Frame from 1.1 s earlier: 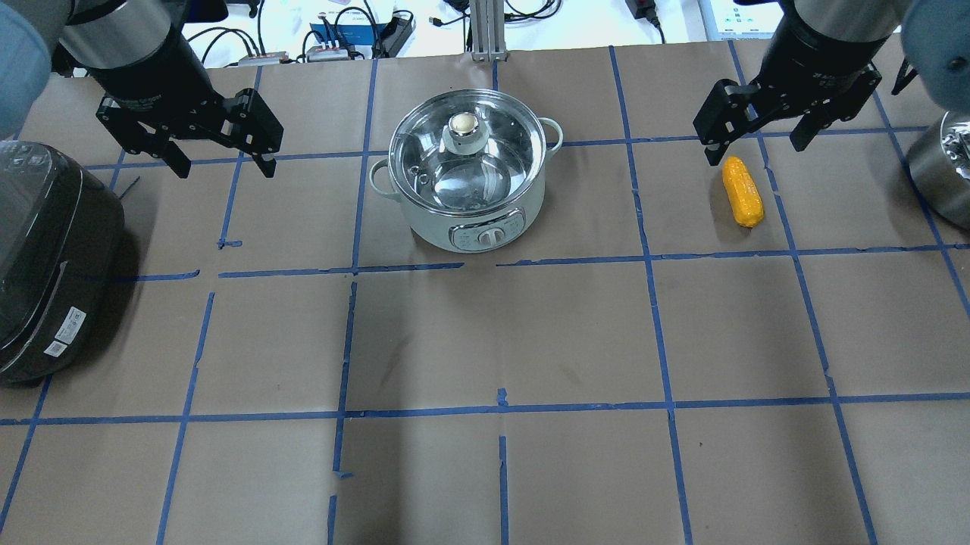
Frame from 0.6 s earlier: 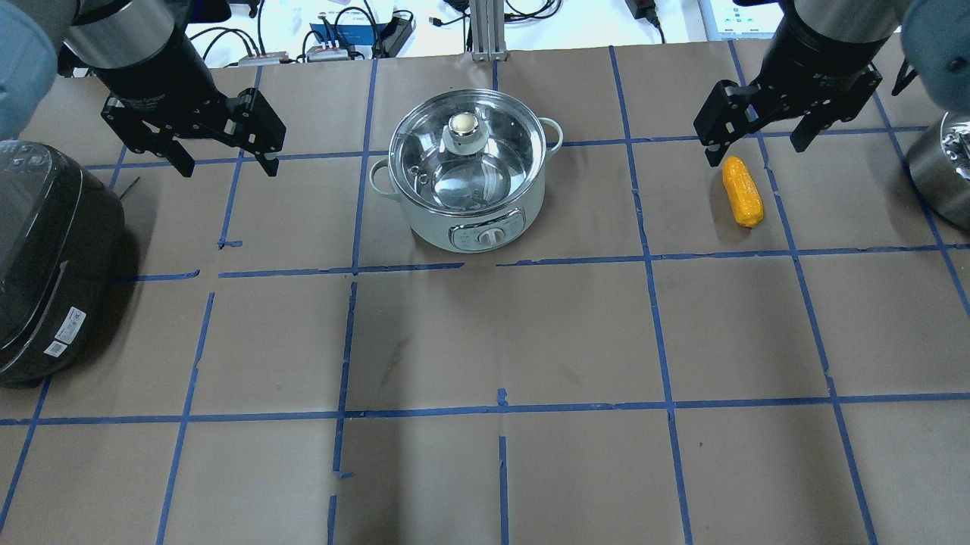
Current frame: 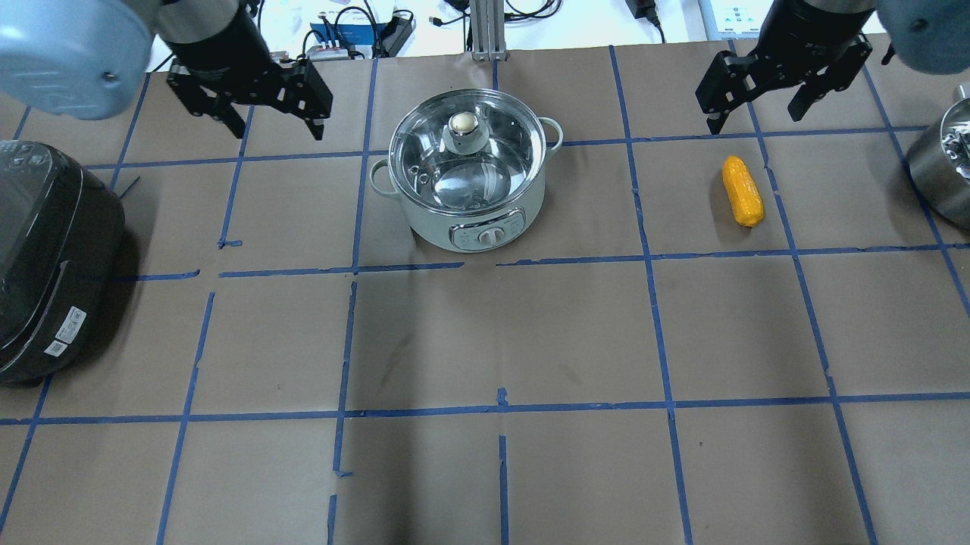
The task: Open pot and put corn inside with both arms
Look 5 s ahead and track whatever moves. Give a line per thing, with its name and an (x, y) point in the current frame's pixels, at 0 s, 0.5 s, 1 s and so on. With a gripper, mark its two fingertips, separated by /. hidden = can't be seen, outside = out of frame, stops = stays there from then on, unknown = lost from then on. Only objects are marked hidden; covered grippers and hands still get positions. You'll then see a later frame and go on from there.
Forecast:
glass pot lid: (467, 150) (467, 150) (467, 150) (466, 150) (463, 151) (414, 128) (345, 134) (271, 157) (278, 182) (284, 192) (288, 197)
yellow corn cob: (741, 191) (741, 191) (741, 191) (743, 192) (746, 193) (750, 185) (659, 163) (519, 135) (474, 153) (467, 164) (469, 170)
robot's left gripper: (249, 133)/(320, 134) (383, 101)/(444, 98) (423, 106)/(482, 102) (433, 122)/(489, 118) (445, 130)/(475, 127) (408, 102)/(441, 100) (285, 80)/(317, 81) (249, 132)/(279, 133) (260, 166)/(287, 167) (258, 169)/(295, 170) (228, 141)/(282, 144)
robot's right gripper: (714, 128)/(788, 116) (716, 130)/(769, 123) (727, 166)/(770, 160) (726, 185)/(768, 180) (728, 189)/(764, 185) (737, 185)/(759, 182) (669, 139)/(693, 135) (505, 123)/(529, 122) (456, 141)/(480, 141) (459, 161)/(482, 161) (445, 150)/(499, 150)

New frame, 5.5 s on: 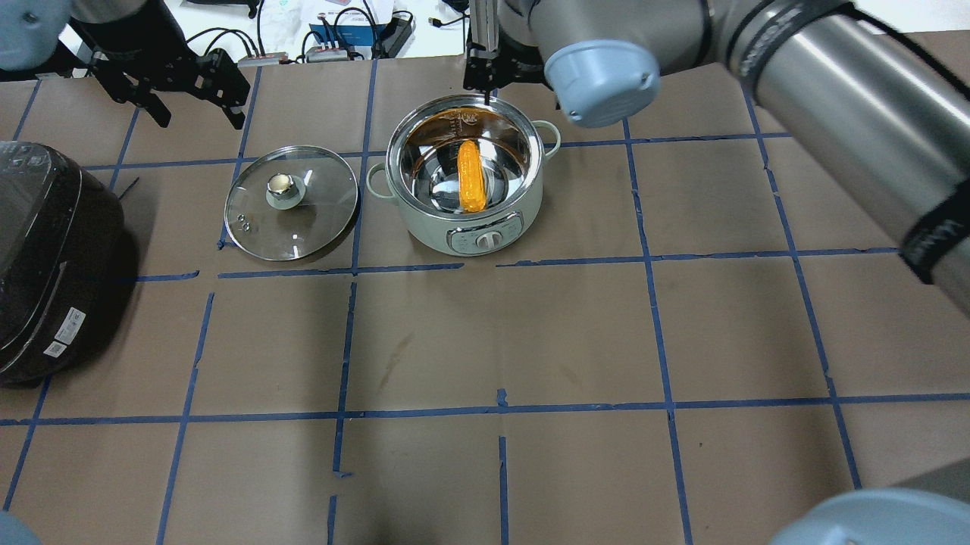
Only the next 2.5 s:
robot's left gripper: (173, 122)/(240, 124) (166, 114)/(245, 119) (206, 130)/(284, 140) (204, 138)/(281, 147) (187, 140)/(267, 143) (186, 140)/(266, 143)
robot's right gripper: (494, 100)/(558, 104) (611, 121)/(689, 123) (651, 168)/(734, 171) (650, 164)/(733, 167) (648, 155)/(731, 158) (646, 155)/(729, 157)

